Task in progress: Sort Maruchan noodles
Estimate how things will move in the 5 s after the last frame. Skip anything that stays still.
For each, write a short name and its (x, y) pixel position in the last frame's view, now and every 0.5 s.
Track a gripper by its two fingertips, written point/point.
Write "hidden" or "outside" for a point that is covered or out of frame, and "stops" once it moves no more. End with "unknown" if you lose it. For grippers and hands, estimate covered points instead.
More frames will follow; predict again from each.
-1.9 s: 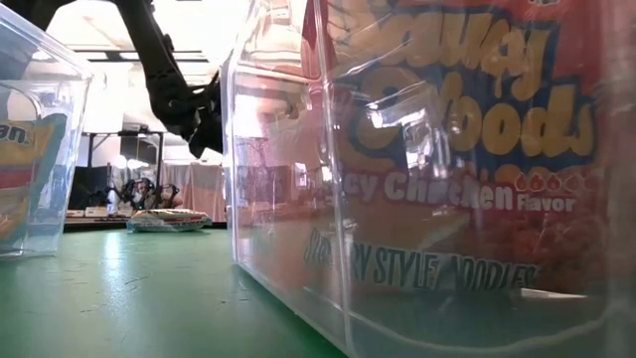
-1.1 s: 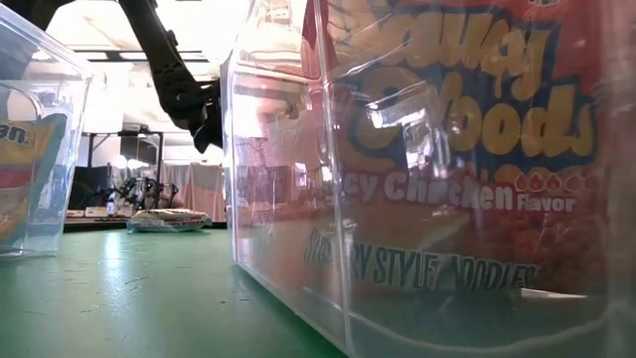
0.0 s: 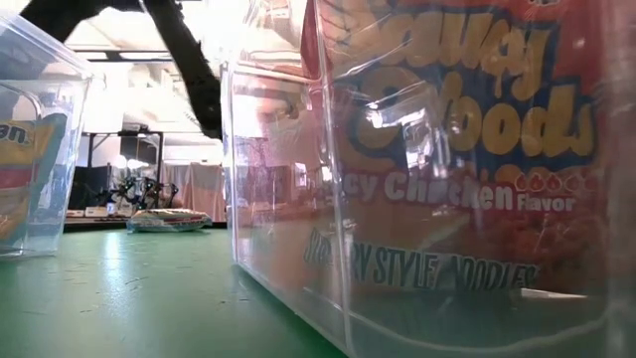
yellow and blue Maruchan noodle packet: hidden hidden hidden hidden hidden hidden (167, 23) (99, 2) (68, 2) (50, 35) (44, 77)
black robot gripper: (303, 214)/(318, 201) (308, 211)/(318, 203) (308, 208)/(317, 202) (302, 186)/(310, 180) (287, 135)/(294, 126) (244, 77)/(250, 64) (166, 27)/(173, 13) (97, 8)/(105, 0) outside (20, 45)/(30, 25) (14, 62)/(25, 45)

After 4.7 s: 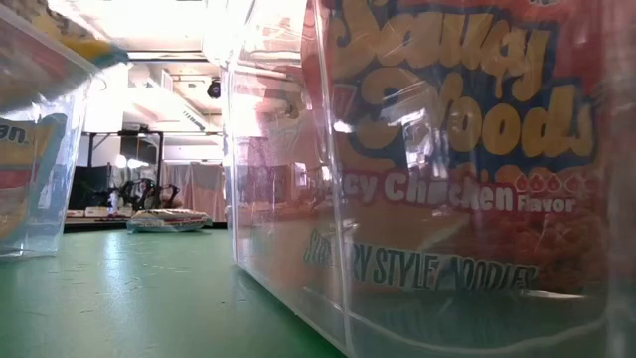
yellow and blue Maruchan noodle packet: (48, 58) (41, 90) (32, 117) (18, 134) (16, 169) (22, 191) stops
clear plastic bin: (36, 137) (36, 137) (37, 134) (40, 124) (44, 125) (42, 137) stops
black robot gripper: (20, 45)/(30, 25) (11, 73)/(22, 58) (5, 89)/(18, 78) outside outside outside outside outside (186, 155)/(210, 154) (160, 184)/(184, 186) (155, 209)/(179, 214)

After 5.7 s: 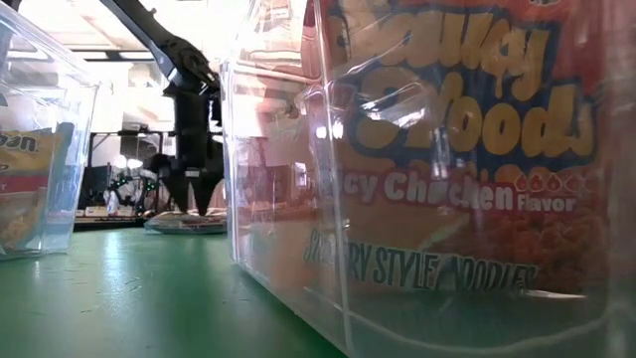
yellow and blue Maruchan noodle packet: (190, 223) (223, 224) (223, 224) (238, 224) (254, 224) (254, 224) (255, 223) (257, 220) (260, 219) hidden hidden
black robot gripper: (185, 214)/(203, 216) (220, 191)/(242, 191) (216, 207)/(244, 207) (232, 211)/(258, 211) (260, 201)/(284, 199) (234, 196)/(269, 190) (218, 217)/(259, 205) (235, 226)/(267, 204) (246, 231)/(272, 206) (252, 231)/(276, 207) (256, 230)/(278, 207)

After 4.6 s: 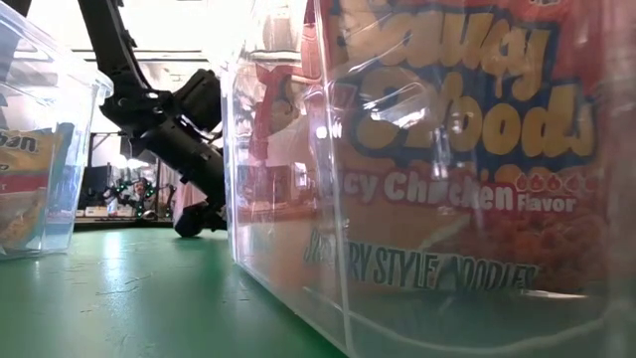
black robot gripper: (253, 231)/(276, 207) (256, 230)/(278, 207) (265, 222)/(281, 204) (283, 210)/(293, 194) (282, 207)/(292, 190) (273, 197)/(284, 179) (250, 214)/(268, 195) (266, 207)/(280, 189) (266, 207)/(280, 189) (269, 208)/(283, 189) (278, 211)/(294, 191)

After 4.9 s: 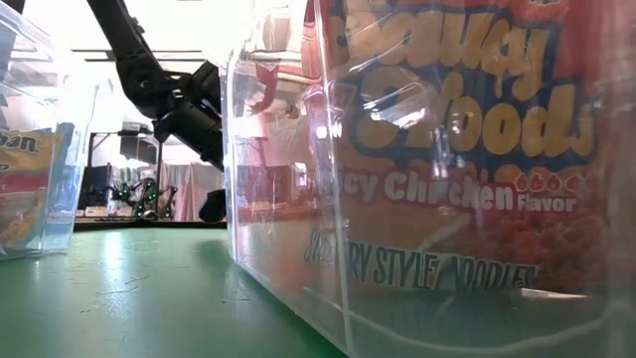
black robot gripper: (278, 211)/(294, 191) (276, 213)/(293, 193) (278, 213)/(294, 193) (282, 213)/(298, 193) (287, 215)/(303, 195) (290, 218)/(306, 199) (285, 216)/(301, 198) (289, 216)/(303, 200) (294, 217)/(306, 204) stops

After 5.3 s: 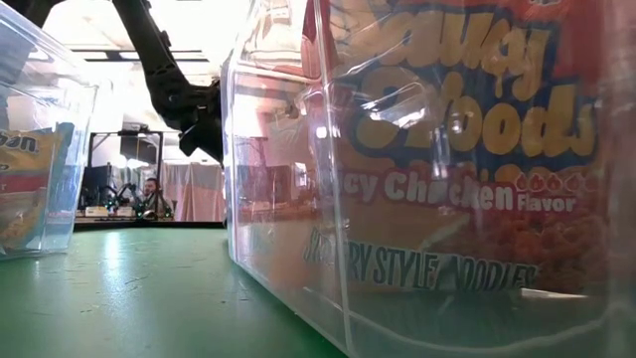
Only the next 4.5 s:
black robot gripper: (296, 217)/(304, 209) (295, 151)/(302, 142) (293, 85)/(300, 75) outside outside outside outside outside (84, 7)/(109, 0) (143, 31)/(164, 18)

